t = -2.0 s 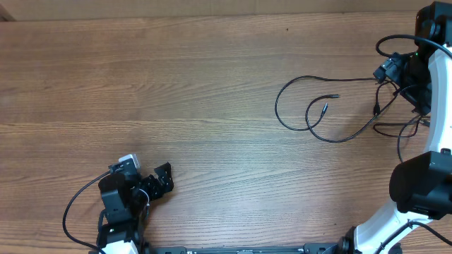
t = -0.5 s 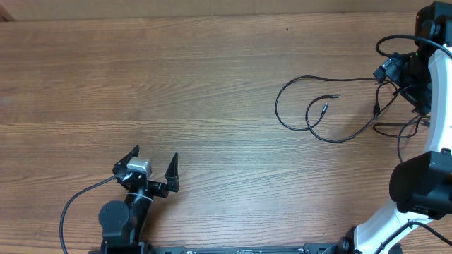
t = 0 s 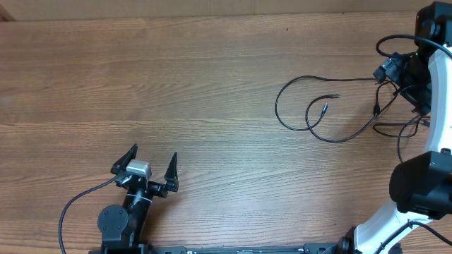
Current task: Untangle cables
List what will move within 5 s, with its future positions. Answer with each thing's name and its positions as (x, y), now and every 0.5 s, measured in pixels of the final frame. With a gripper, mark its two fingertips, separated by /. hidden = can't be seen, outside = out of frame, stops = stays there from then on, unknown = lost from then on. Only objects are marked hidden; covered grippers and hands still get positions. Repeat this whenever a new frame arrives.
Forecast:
robot's right gripper: (383, 85)/(417, 109) (383, 85)/(417, 109) (383, 85)/(417, 109) (383, 85)/(417, 109) (389, 72)/(423, 98) (427, 68)/outside outside (442, 127)/outside (424, 136)/outside (395, 164)/(426, 196) (391, 154)/(420, 182)

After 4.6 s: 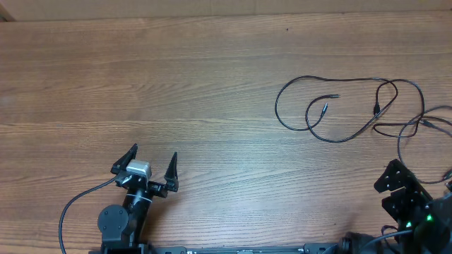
robot's right gripper: (394, 164)/(425, 196) (391, 150)/(419, 177) (383, 145)/(408, 169) (386, 136)/(411, 155) (397, 130)/(423, 146) (378, 136)/(402, 154) (378, 136)/(402, 154) (366, 134)/(390, 150) (352, 136)/(382, 146) (332, 142)/(372, 139) (332, 142)/(372, 139)

